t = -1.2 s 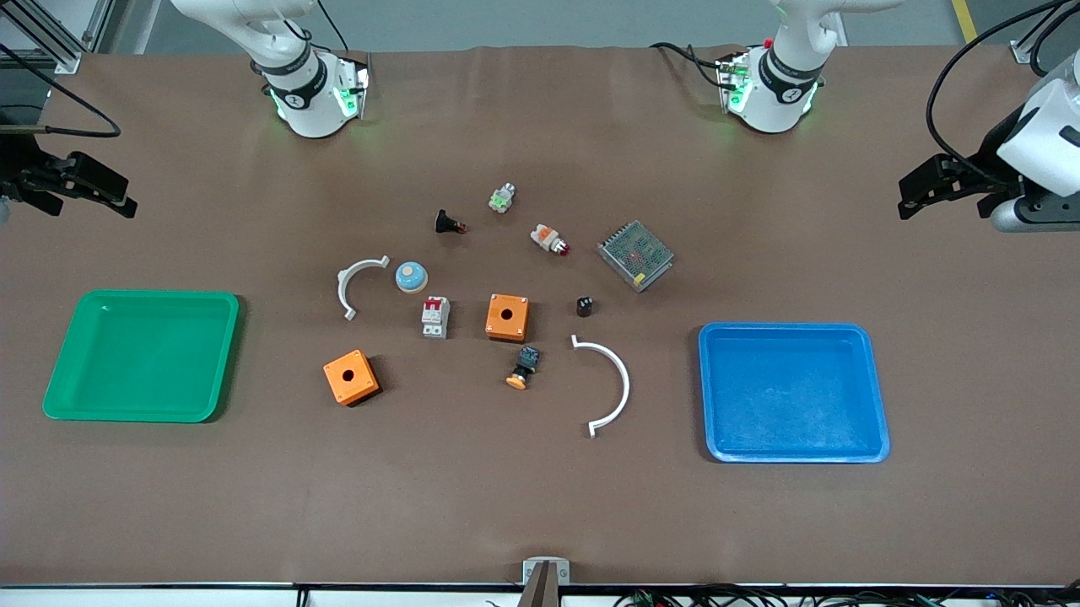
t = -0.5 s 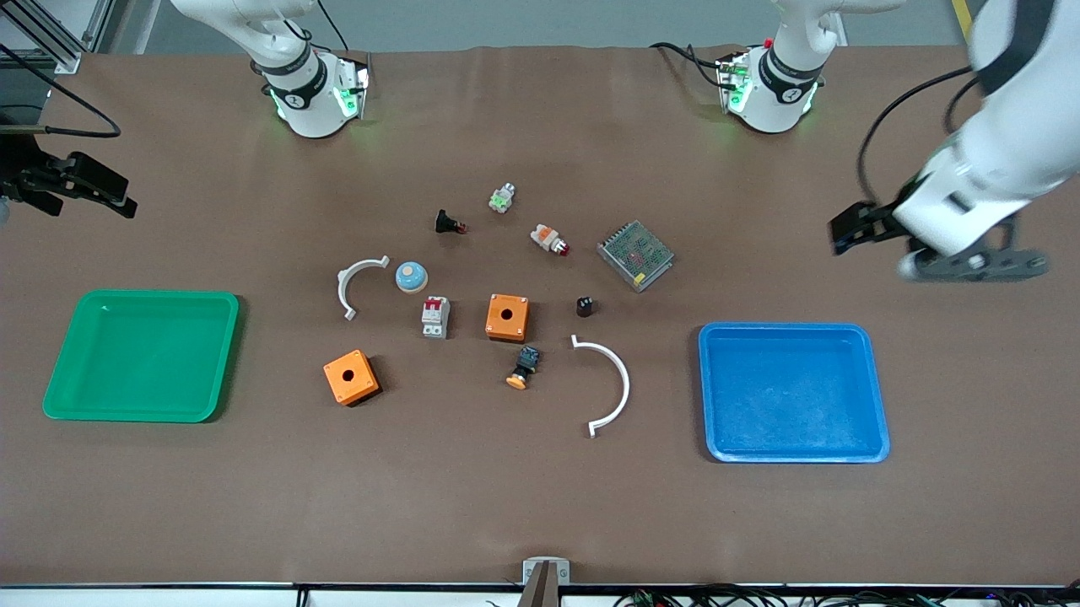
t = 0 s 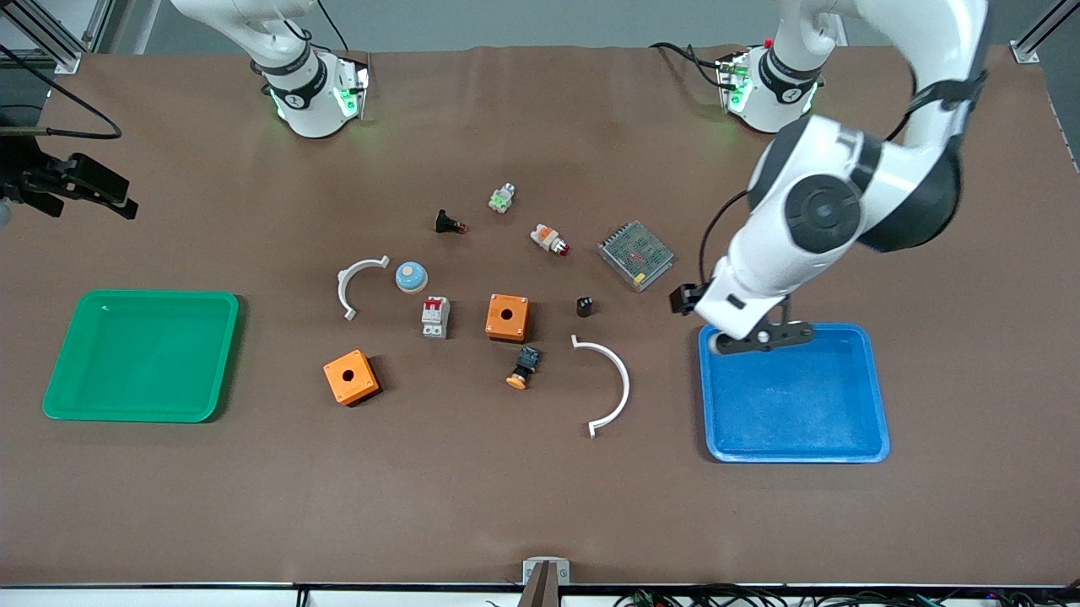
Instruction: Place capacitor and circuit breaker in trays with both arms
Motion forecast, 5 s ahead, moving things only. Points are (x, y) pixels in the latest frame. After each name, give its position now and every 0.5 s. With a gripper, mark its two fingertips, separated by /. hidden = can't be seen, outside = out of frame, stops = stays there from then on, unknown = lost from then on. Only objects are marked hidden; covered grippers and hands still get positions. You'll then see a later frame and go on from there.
small black capacitor: (584, 307) (584, 307) hidden hidden hidden hidden (683, 349) (762, 372) (800, 379) stops
white and red circuit breaker: (435, 317) (435, 317) (435, 317) (435, 317) (435, 317) (435, 317) (435, 317) (435, 317) (435, 317) (434, 316) (409, 313)
robot's left gripper: (684, 310)/(739, 302) (594, 319)/(640, 302) (574, 319)/(613, 301) (567, 313)/(594, 300) (575, 310)/(589, 303) (600, 329)/(614, 321) (685, 355)/(699, 345) (756, 373)/(770, 362) (799, 379)/(811, 369) (794, 389)/(807, 379) (808, 405)/(845, 380)
robot's right gripper: (66, 211)/(134, 213) (97, 231)/(164, 230) (240, 241)/(303, 238) (304, 276)/(359, 271) (356, 291)/(406, 288) (376, 307)/(425, 302) (395, 313)/(442, 309) (409, 310)/(454, 306) (414, 315)/(456, 312) (425, 317)/(444, 316) (402, 313)/(422, 313)

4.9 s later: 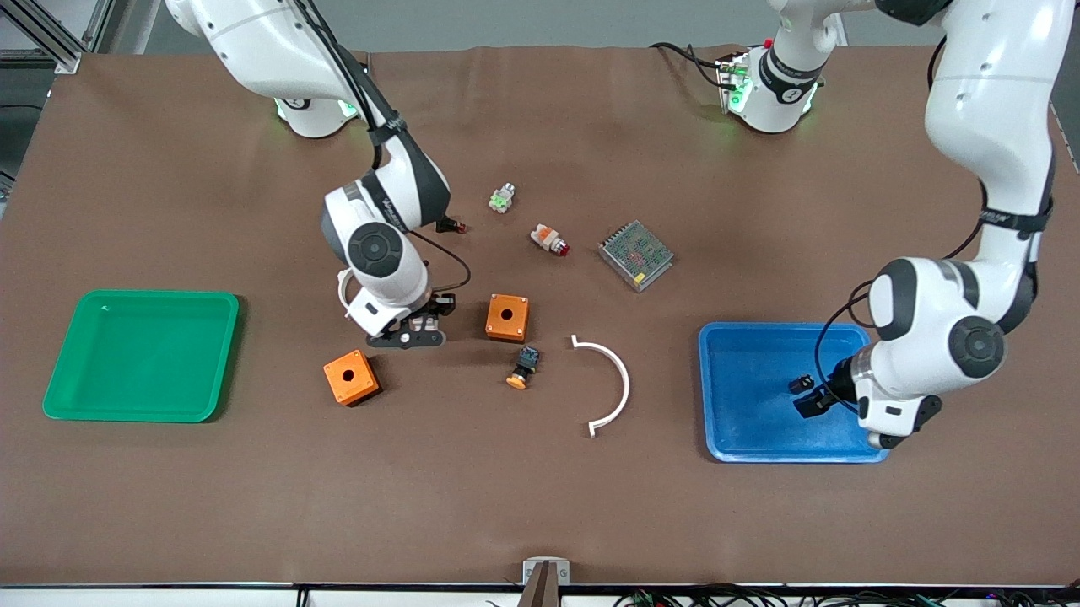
white and red circuit breaker: (430, 314) (322, 311) (187, 314) (121, 339) (129, 351) (133, 359) stops
robot's left gripper: (799, 405)/(829, 382) (873, 365)/(927, 348) (918, 267)/(988, 259) (948, 201)/(1025, 195) (936, 202)/(1012, 196) (934, 206)/(1009, 200) (932, 208)/(1007, 202) (932, 208)/(1007, 202) (937, 207)/(1012, 201) stops
robot's right gripper: (415, 316)/(435, 315) (305, 297)/(328, 299) (161, 307)/(185, 308) (100, 342)/(122, 343) (114, 358)/(134, 358) (117, 359)/(136, 359) (117, 362)/(137, 362) (97, 358)/(142, 358) (71, 322)/(123, 321) (107, 268)/(165, 268) (104, 242)/(166, 244)

